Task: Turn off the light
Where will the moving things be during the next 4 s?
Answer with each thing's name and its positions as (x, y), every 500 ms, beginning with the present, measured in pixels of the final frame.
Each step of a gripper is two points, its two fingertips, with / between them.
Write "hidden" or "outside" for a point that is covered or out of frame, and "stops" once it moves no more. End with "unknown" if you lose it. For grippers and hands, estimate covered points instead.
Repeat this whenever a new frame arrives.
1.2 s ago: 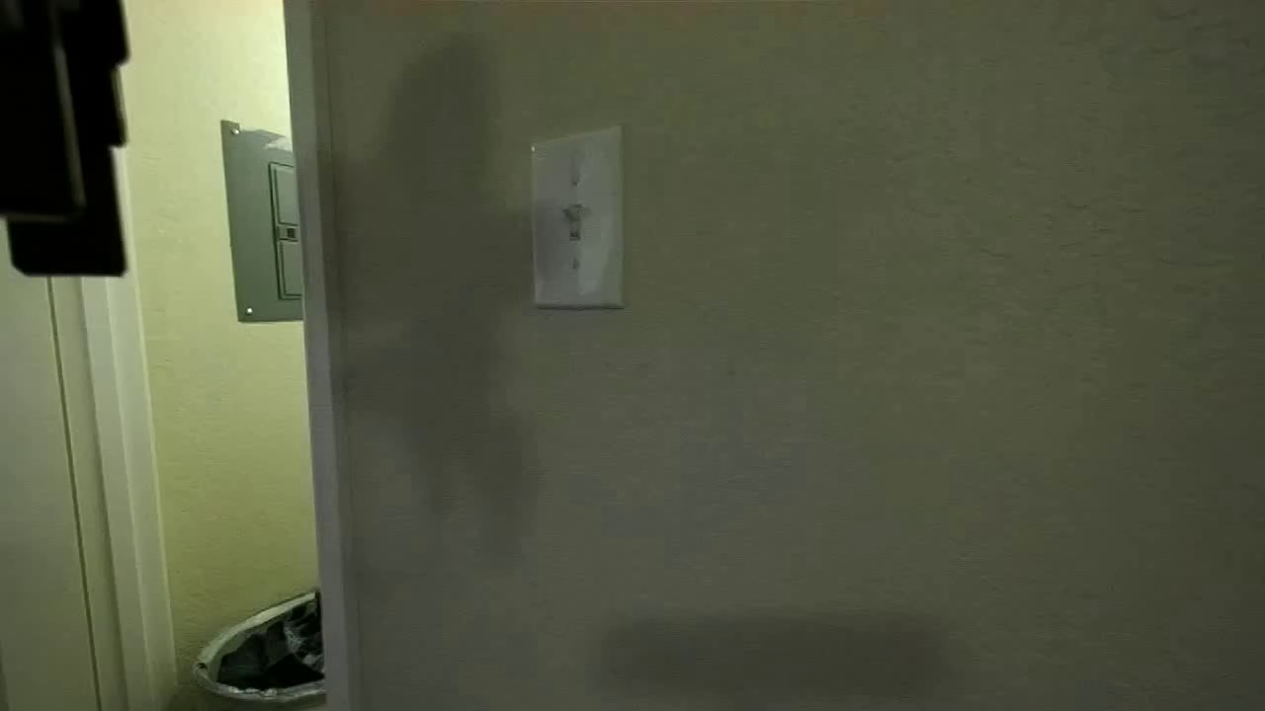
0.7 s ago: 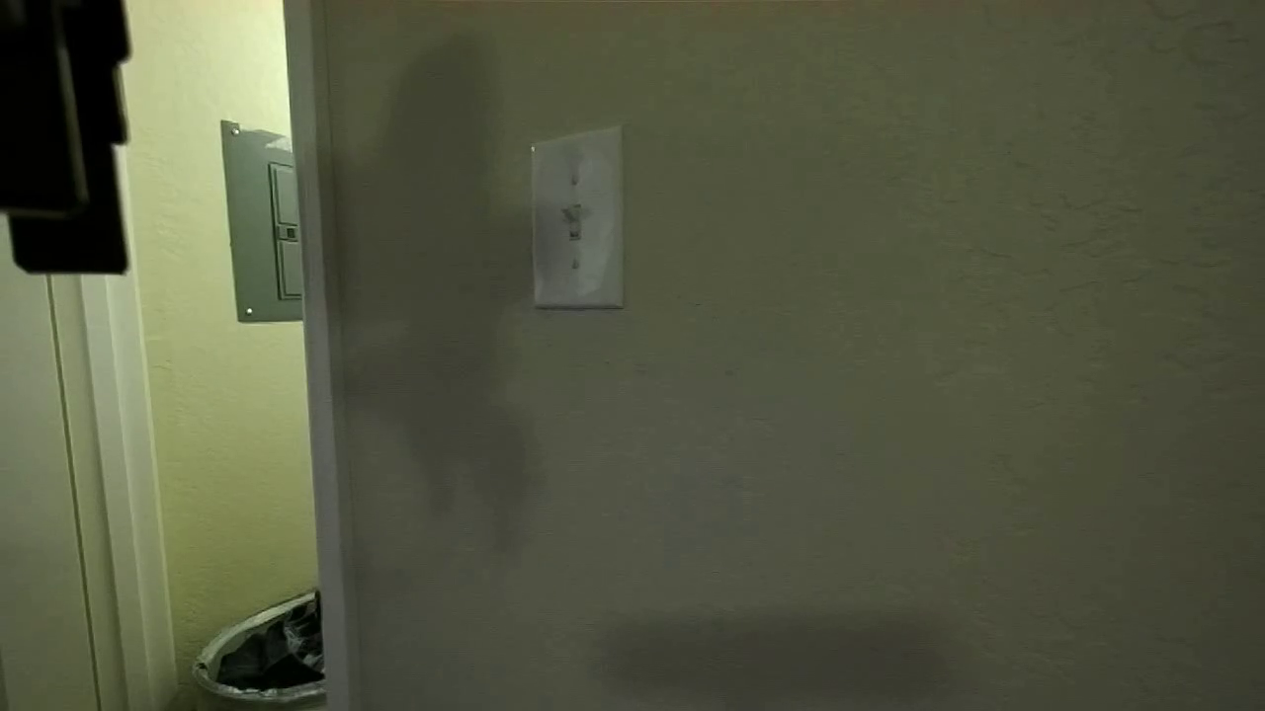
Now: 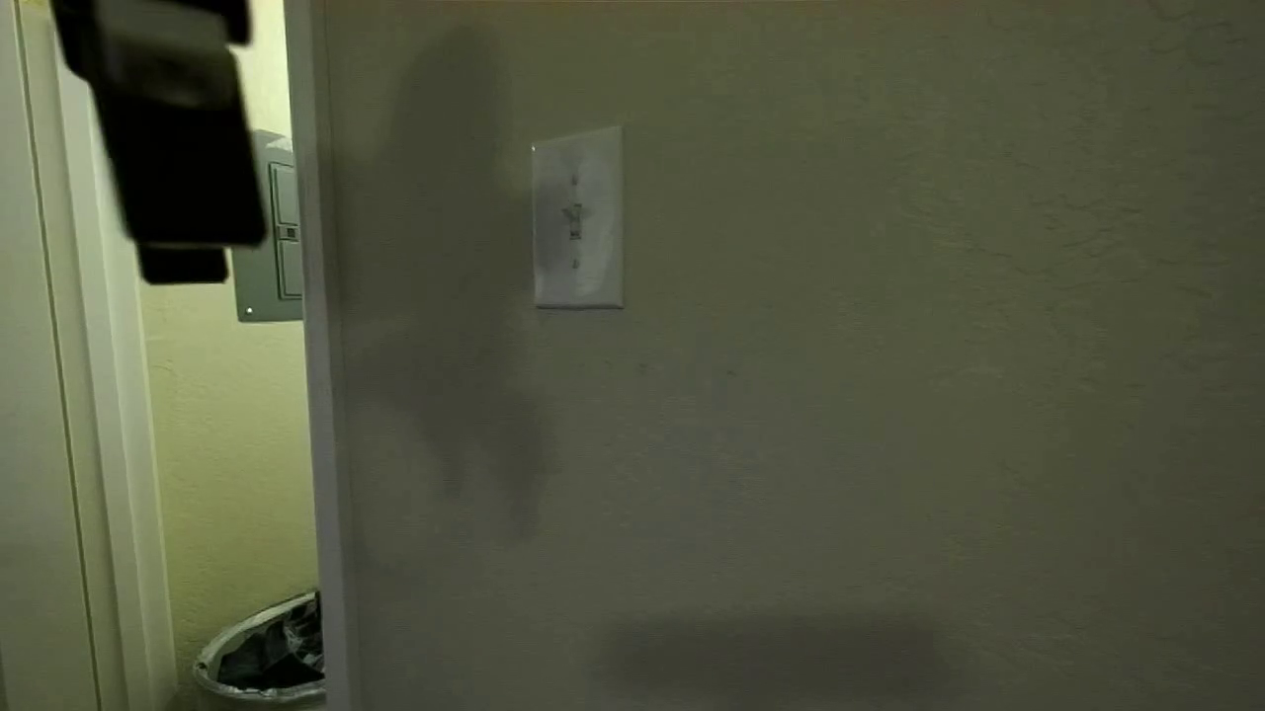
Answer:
gripper: (207, 253)/(190, 287) (460, 246)/(372, 263) (532, 170)/(458, 192) (564, 177)/(537, 182) (579, 200)/(576, 201) (570, 219)/(566, 219) (542, 259)/(537, 258) (400, 305)/(394, 304) (315, 378)/(291, 368)

